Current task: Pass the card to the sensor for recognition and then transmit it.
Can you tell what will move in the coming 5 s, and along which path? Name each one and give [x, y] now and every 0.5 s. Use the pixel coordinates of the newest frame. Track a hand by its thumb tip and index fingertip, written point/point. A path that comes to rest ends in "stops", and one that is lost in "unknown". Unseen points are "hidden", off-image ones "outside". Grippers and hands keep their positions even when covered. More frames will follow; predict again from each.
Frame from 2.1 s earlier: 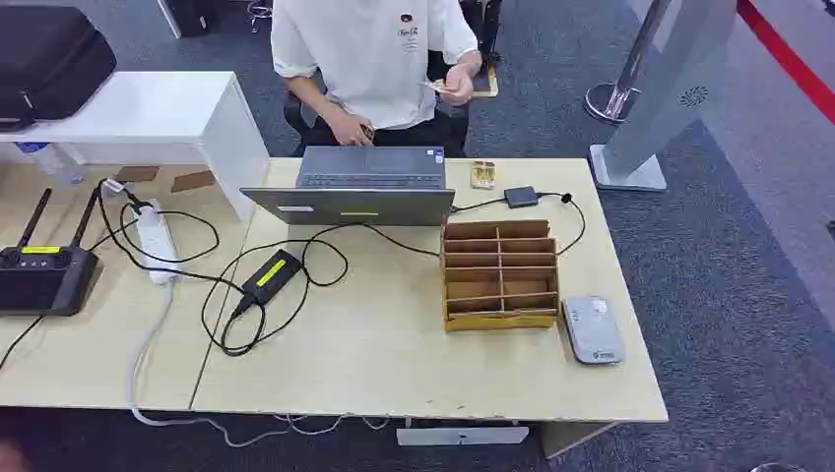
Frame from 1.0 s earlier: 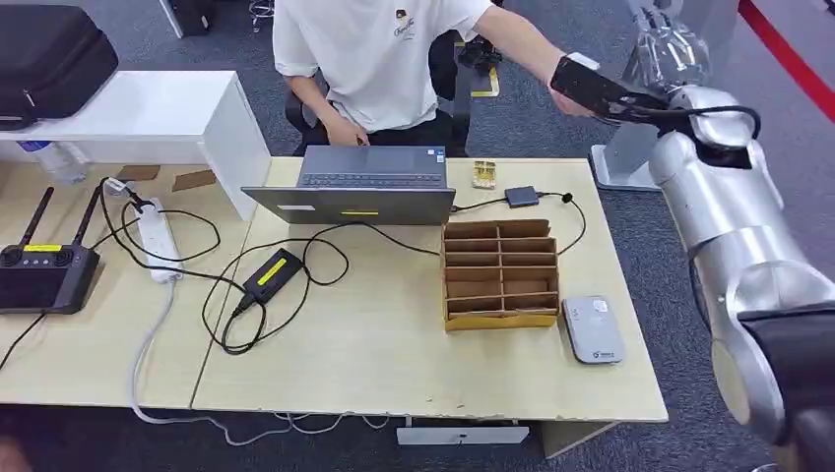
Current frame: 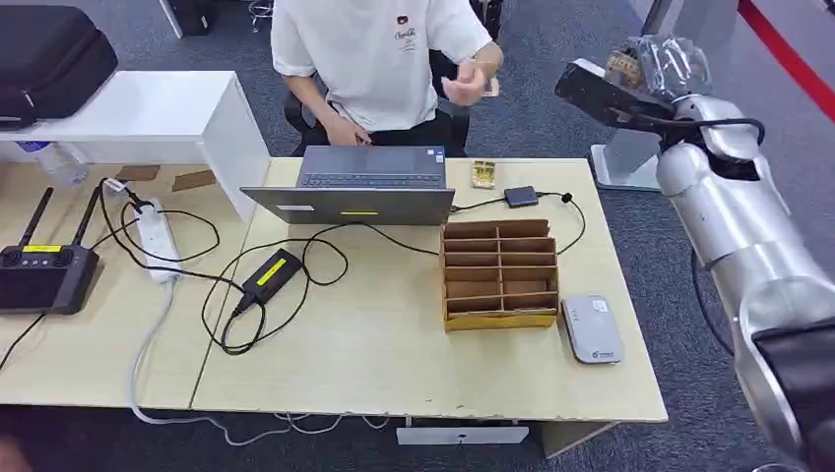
gold patterned card: [624, 69] [630, 136] [626, 216] [608, 259] [598, 280] [601, 298] [598, 258] [588, 178] [578, 98] [508, 105] [438, 112]
robot hand: [622, 81]/[628, 48] [626, 146]/[635, 117] [622, 228]/[634, 198] [607, 271]/[616, 241] [599, 292]/[603, 263] [601, 309]/[606, 281] [597, 269]/[603, 241] [588, 190]/[593, 159] [578, 111]/[583, 78] [557, 134]/[564, 84] [535, 157]/[544, 90]
human hand on the left: [369, 136]/[364, 145] [373, 125]/[369, 142] [382, 123]/[380, 141] [385, 123]/[382, 141] [385, 123]/[382, 141] [385, 123]/[382, 141] [383, 124]/[380, 141] [381, 127]/[376, 142] [378, 129]/[372, 143] [374, 124]/[369, 140] [370, 120]/[367, 136]
human hand on the right: [466, 68]/[444, 82] [381, 128]/[380, 143] [380, 124]/[384, 141] [382, 125]/[385, 142] [382, 125]/[385, 142] [382, 125]/[385, 142] [417, 118]/[410, 139] [475, 107]/[452, 133] [532, 95]/[494, 128] [479, 103]/[453, 129] [425, 111]/[411, 130]

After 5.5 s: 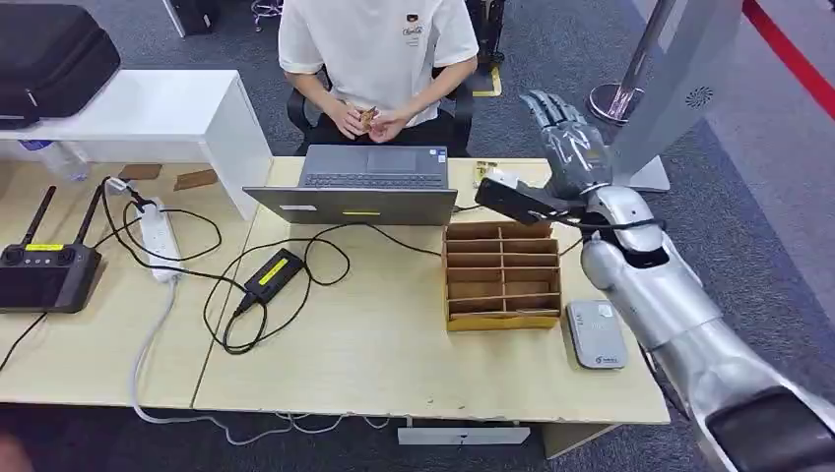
robot hand: [514, 180]/[524, 95] [546, 259]/[559, 171] [548, 322]/[562, 242] [542, 345]/[553, 270] [533, 346]/[543, 273] [523, 340]/[530, 270] [523, 336]/[528, 269] [524, 332]/[528, 264] [524, 328]/[528, 259] [526, 324]/[531, 271] [529, 319]/[535, 290]
human hand on the left: [365, 115]/[364, 132] [379, 123]/[375, 139] [384, 123]/[380, 140] [385, 120]/[381, 137] stops

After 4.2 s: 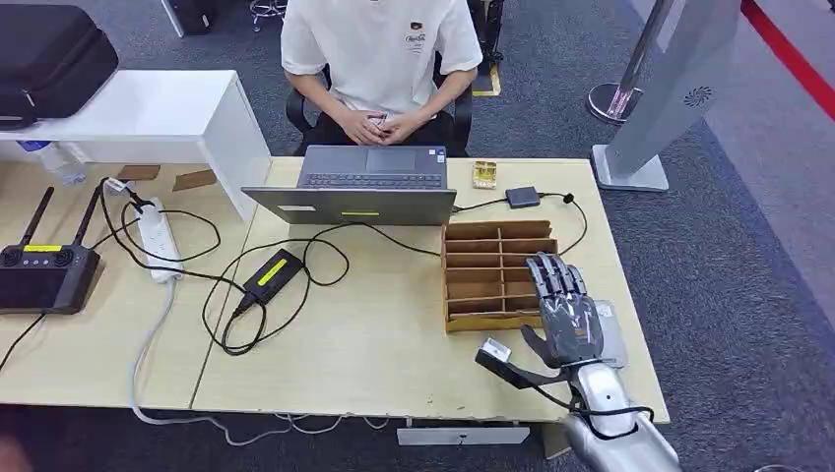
tan card: [531, 314] [531, 314] [532, 314] [536, 315] [540, 316] [547, 276] [548, 167] [539, 118] [446, 108] [386, 113] [384, 121]
robot hand: [524, 327]/[528, 259] [527, 322]/[533, 278] [530, 318]/[536, 294] [534, 320]/[538, 299] [538, 321]/[539, 304] [549, 275]/[555, 256] [550, 167]/[555, 146] [540, 120]/[543, 98] [545, 149]/[547, 88] outside outside
human hand on the left: [385, 115]/[384, 136] [384, 115]/[384, 136] [384, 115]/[383, 136] [384, 115]/[383, 136] [384, 116]/[382, 137] [378, 124]/[374, 141] [376, 129]/[370, 143] [374, 131]/[368, 143] [368, 119]/[366, 135] [369, 111]/[368, 130] [375, 113]/[372, 132]
human hand on the right: [377, 123]/[382, 138] [378, 123]/[382, 138] [378, 123]/[382, 138] [378, 123]/[382, 138] [377, 123]/[382, 138] [388, 128]/[394, 143] [496, 126]/[500, 149] [533, 113]/[531, 143] [447, 103]/[443, 123] [386, 111]/[384, 124] [379, 121]/[378, 136]

